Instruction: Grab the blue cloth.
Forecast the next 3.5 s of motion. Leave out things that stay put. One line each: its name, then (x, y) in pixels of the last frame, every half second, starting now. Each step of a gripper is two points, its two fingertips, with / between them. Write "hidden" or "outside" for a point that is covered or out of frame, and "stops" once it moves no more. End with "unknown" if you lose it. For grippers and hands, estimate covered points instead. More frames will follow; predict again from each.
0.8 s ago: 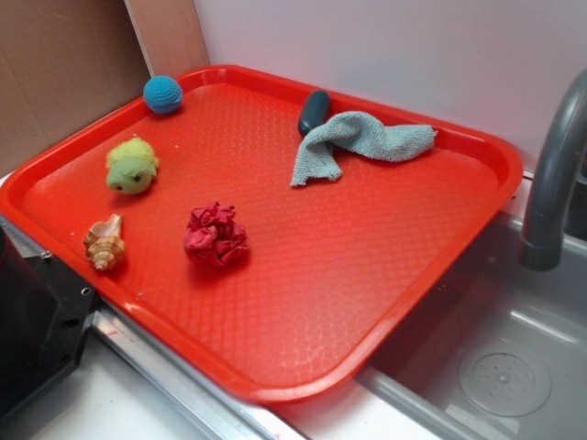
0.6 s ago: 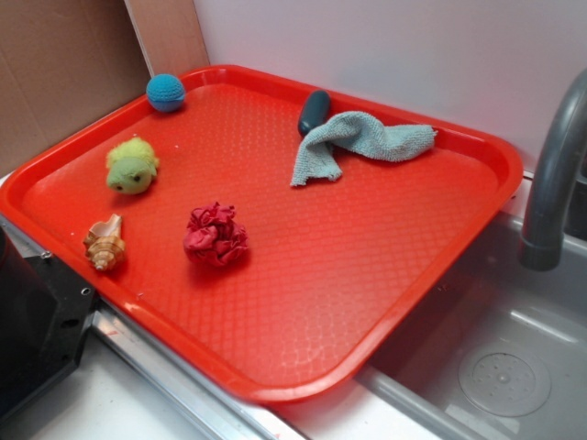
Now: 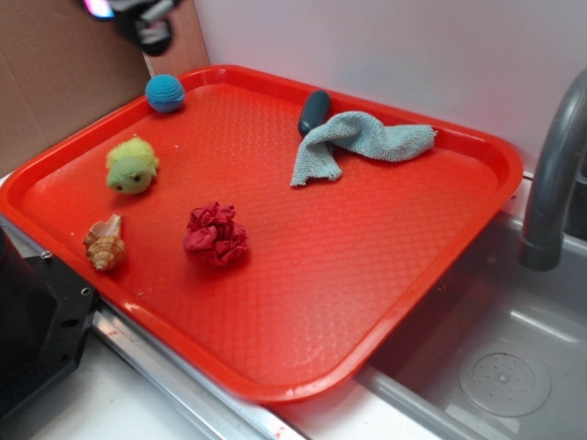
light blue cloth: (357, 144) (357, 144) (357, 144) (354, 156) (323, 158) (149, 49) (135, 17) (156, 7)
dark green toy cucumber: (314, 113) (312, 113) (304, 116) (292, 117) (295, 113) stops
robot's right gripper: (125, 29)/(165, 54) (266, 61)/(292, 94) (325, 124)/(340, 156) (330, 164)/(343, 202) (303, 150)/(313, 170) (148, 50)/(161, 55) (51, 39)/(66, 41) outside

